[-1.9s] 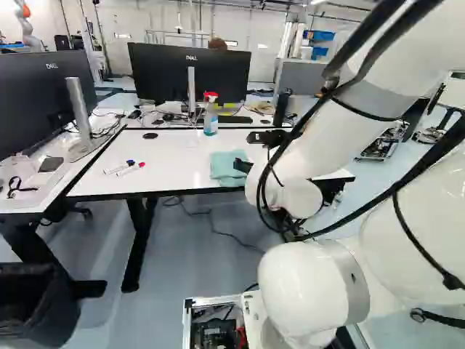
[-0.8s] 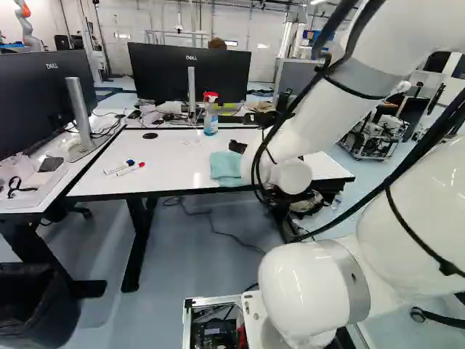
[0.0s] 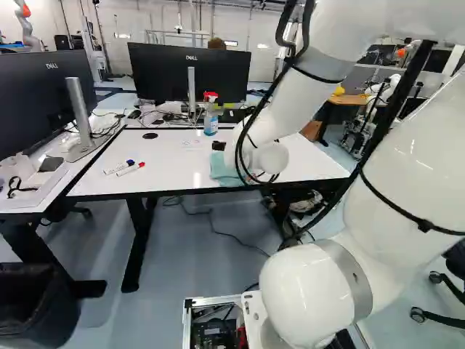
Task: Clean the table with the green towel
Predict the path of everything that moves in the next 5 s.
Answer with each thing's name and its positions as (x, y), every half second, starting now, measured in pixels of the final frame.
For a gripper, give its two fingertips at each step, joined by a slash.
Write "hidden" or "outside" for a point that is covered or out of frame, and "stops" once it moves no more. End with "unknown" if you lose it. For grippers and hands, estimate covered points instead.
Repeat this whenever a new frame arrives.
green towel: (230, 168) (230, 168) (230, 168) (231, 168) (231, 165) (226, 157) (217, 145) (208, 139) (198, 137) (194, 140) (194, 144)
robot's right gripper: (216, 144)/(245, 142) (215, 157)/(244, 154) (216, 168)/(245, 164) (223, 167)/(237, 166) (227, 166)/(232, 165) (223, 154)/(227, 153) (215, 142)/(219, 142) (206, 136)/(210, 136) (197, 133)/(201, 133) (192, 136)/(196, 135) (192, 141)/(196, 140)

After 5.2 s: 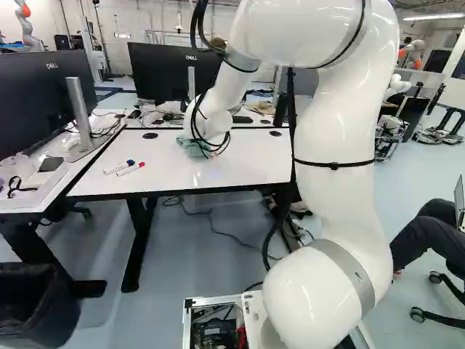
green towel: (194, 145) (196, 146) (197, 148) (200, 147) (201, 142) (196, 140) (189, 141) (183, 143) (178, 146) (173, 150) (175, 152)
robot's right gripper: (192, 141)/(196, 140) (193, 146)/(197, 145) (195, 148)/(198, 148) (202, 145)/(206, 144) (203, 140)/(206, 140) (195, 138)/(199, 138) (186, 139)/(189, 139) (176, 140)/(179, 140) (168, 144)/(172, 143) (166, 149)/(170, 148) (174, 151)/(178, 150)

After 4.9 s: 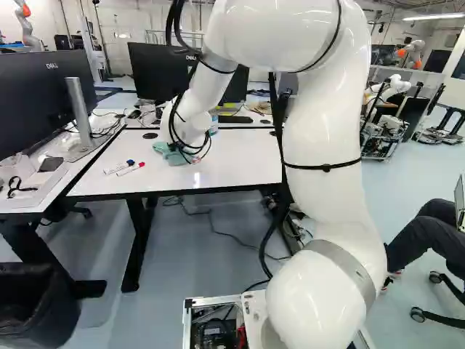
green towel: (173, 152) (182, 152) (192, 151) (201, 148) (205, 145) (202, 142) (196, 142) (190, 142) (179, 145) (175, 150) (175, 151)
robot's right gripper: (172, 151)/(176, 150) (183, 151)/(187, 150) (193, 150)/(197, 149) (203, 147)/(207, 147) (208, 143)/(212, 143) (203, 140)/(207, 139) (194, 140)/(198, 139) (184, 141)/(188, 141) (175, 144)/(179, 143) (171, 149)/(176, 148) (176, 151)/(180, 150)

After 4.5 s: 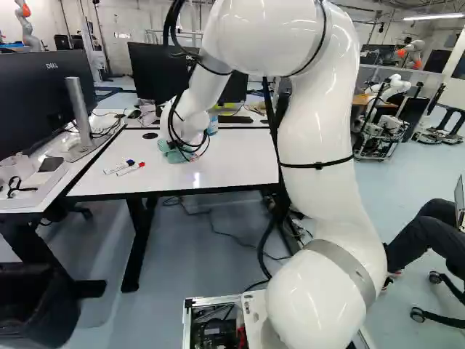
green towel: (175, 150) (175, 151) (176, 152) (179, 154) (185, 156) (192, 158) (196, 155) (195, 144) (190, 138) (185, 132) (182, 137)
robot's right gripper: (171, 149)/(176, 148) (176, 151)/(180, 150) (175, 148)/(179, 147) (176, 150)/(181, 149) (185, 154)/(190, 153) (194, 157)/(199, 156) (195, 152)/(199, 151) (194, 139)/(199, 138) (190, 134)/(195, 134) (183, 131)/(187, 130) (175, 132)/(179, 131)

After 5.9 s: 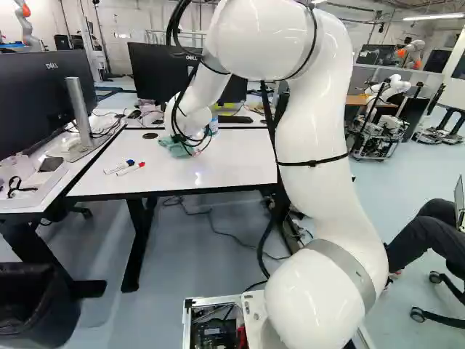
green towel: (178, 145) (181, 145) (185, 145) (189, 145) (195, 141) (190, 141) (183, 141) (174, 142) (169, 147) (169, 151) (177, 150)
robot's right gripper: (175, 143)/(179, 142) (176, 147)/(180, 146) (180, 147)/(184, 147) (189, 144)/(193, 144) (195, 141)/(199, 140) (188, 139)/(192, 139) (178, 141)/(182, 140) (168, 143)/(172, 142) (163, 147)/(167, 146) (166, 151)/(170, 150) (177, 150)/(181, 149)

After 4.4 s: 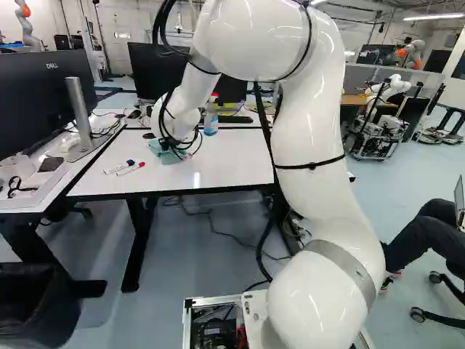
green towel: (168, 151) (175, 151) (185, 148) (192, 145) (191, 142) (184, 141) (174, 142) (170, 145) (166, 149) (169, 151) (171, 151)
robot's right gripper: (164, 151)/(169, 149) (175, 150)/(179, 150) (186, 148)/(190, 148) (192, 145)/(196, 144) (189, 141)/(193, 141) (180, 141)/(183, 141) (170, 141)/(174, 141) (161, 144)/(165, 143) (159, 149)/(163, 148) (167, 152)/(172, 151) (170, 150)/(174, 149)

